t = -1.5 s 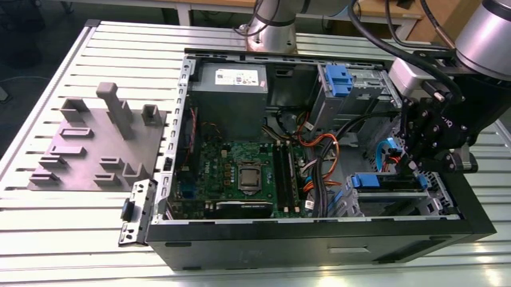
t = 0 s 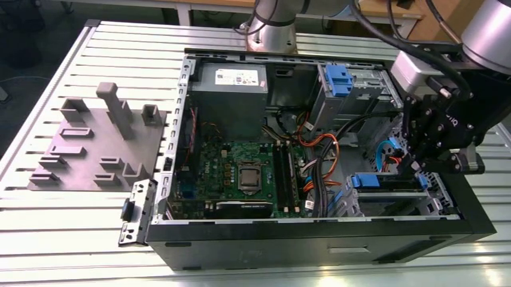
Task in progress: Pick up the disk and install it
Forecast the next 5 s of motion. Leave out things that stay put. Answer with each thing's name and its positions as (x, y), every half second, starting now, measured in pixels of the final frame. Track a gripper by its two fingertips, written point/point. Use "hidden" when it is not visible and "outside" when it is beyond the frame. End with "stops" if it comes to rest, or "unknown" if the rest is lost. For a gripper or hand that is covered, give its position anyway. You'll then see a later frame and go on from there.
black robot gripper: (403, 172)/(399, 161) (403, 169)/(399, 158) (402, 166)/(398, 155) (402, 163)/(398, 152) (401, 160)/(397, 149) (400, 158)/(396, 147) (398, 155)/(394, 144) (398, 153)/(394, 142) stops

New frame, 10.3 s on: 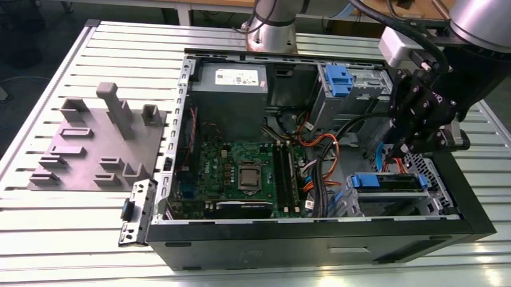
black robot gripper: (392, 159)/(387, 144) (390, 158)/(387, 146) (389, 156)/(387, 148) (389, 155)/(387, 151) (389, 156)/(387, 152) (389, 157)/(387, 153) (388, 159)/(387, 155) (388, 162)/(386, 158) (387, 165)/(386, 161) (386, 168)/(385, 164) (385, 171)/(384, 167)

